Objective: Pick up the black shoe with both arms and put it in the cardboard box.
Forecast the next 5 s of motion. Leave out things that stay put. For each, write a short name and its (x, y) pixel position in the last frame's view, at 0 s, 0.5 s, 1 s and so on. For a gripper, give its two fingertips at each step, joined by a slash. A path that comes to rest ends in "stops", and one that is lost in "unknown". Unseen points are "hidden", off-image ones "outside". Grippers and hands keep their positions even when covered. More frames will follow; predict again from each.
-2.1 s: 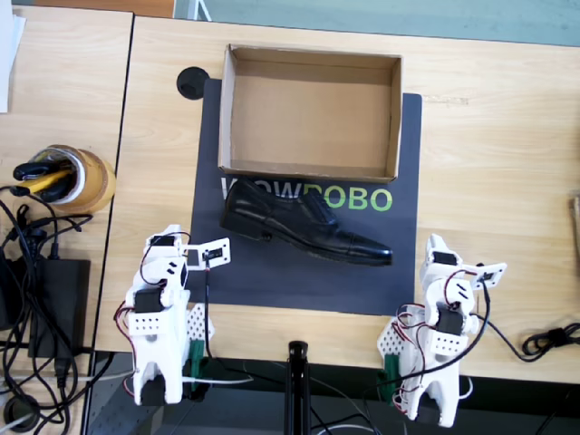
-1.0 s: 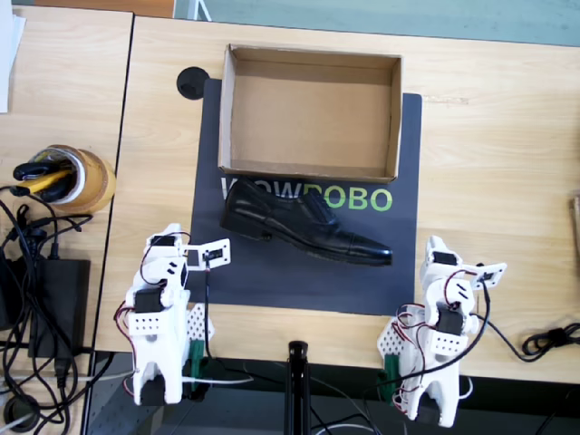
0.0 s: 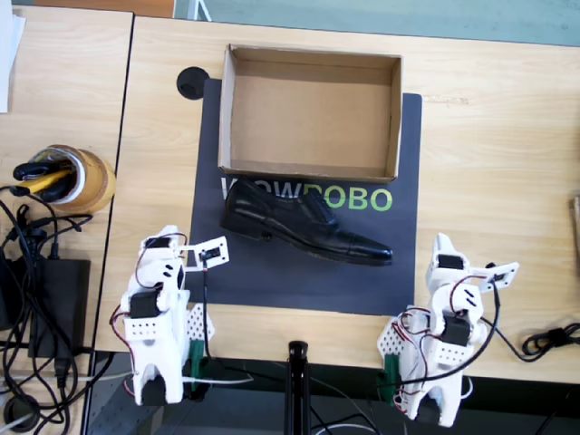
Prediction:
robot's left gripper: (177, 220)/(177, 220) (177, 215)/(177, 216) (184, 214)/(184, 224) (200, 221)/(198, 244) (222, 226)/(220, 251) (227, 228)/(227, 228) (240, 221)/(240, 221) (242, 234)/(236, 257) (247, 233)/(239, 265) (264, 227)/(255, 257) (274, 229)/(263, 259)
robot's right gripper: (443, 240)/(443, 238) (449, 238)/(449, 237) (419, 248)/(419, 247) (399, 255)/(399, 254) (396, 254)/(396, 253) (396, 254)/(396, 254) (390, 257)/(388, 253) (382, 264)/(367, 236) (379, 268)/(362, 239) (372, 272)/(354, 244) (366, 269)/(348, 243)

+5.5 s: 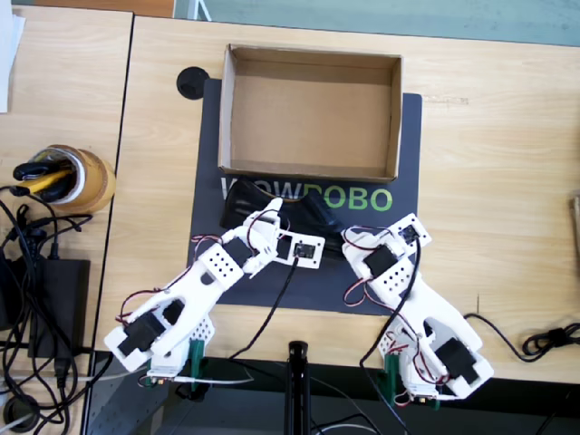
black leather shoe: (302, 224) (300, 216) (299, 208) (298, 196) (300, 167) (305, 132) (305, 114) (304, 110) (306, 115) (309, 128) (310, 132)
robot's left gripper: (281, 229)/(272, 259) (282, 221)/(275, 242) (281, 209)/(278, 219) (274, 193)/(271, 203) (274, 157)/(272, 165) (276, 122)/(274, 131) (280, 103)/(279, 111) (280, 106)/(278, 115) (276, 118)/(272, 145) (273, 134)/(268, 170) (260, 136)/(257, 171)
robot's right gripper: (365, 268)/(347, 241) (361, 263)/(351, 248) (356, 248)/(347, 235) (357, 227)/(350, 215) (367, 197)/(362, 185) (369, 163)/(366, 152) (368, 142)/(366, 131) (367, 141)/(365, 130) (374, 142)/(370, 120) (389, 153)/(384, 123) (389, 154)/(384, 130)

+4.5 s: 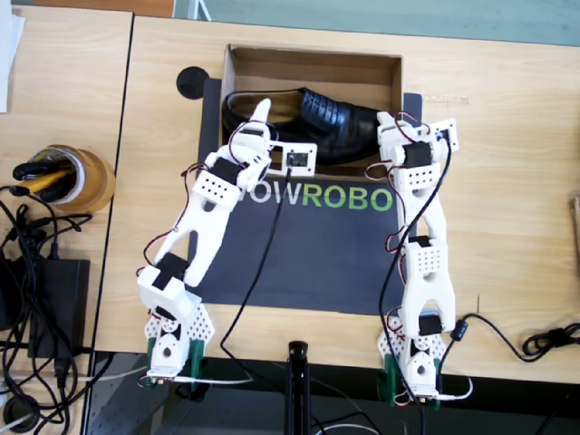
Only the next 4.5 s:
robot's left gripper: (273, 134)/(268, 170) (260, 136)/(257, 171) (224, 150)/(224, 150) (159, 182)/(159, 182) (162, 221)/(162, 221) (173, 227)/(173, 227) (179, 221)/(179, 221) (190, 224)/(190, 224) stops
robot's right gripper: (389, 153)/(384, 123) (389, 154)/(384, 130) (400, 172)/(400, 171) (461, 192)/(461, 192) (487, 248)/(487, 248) (477, 260)/(477, 260) (467, 249)/(467, 249) (437, 240)/(437, 240) (417, 245)/(417, 245) (415, 245)/(415, 245)

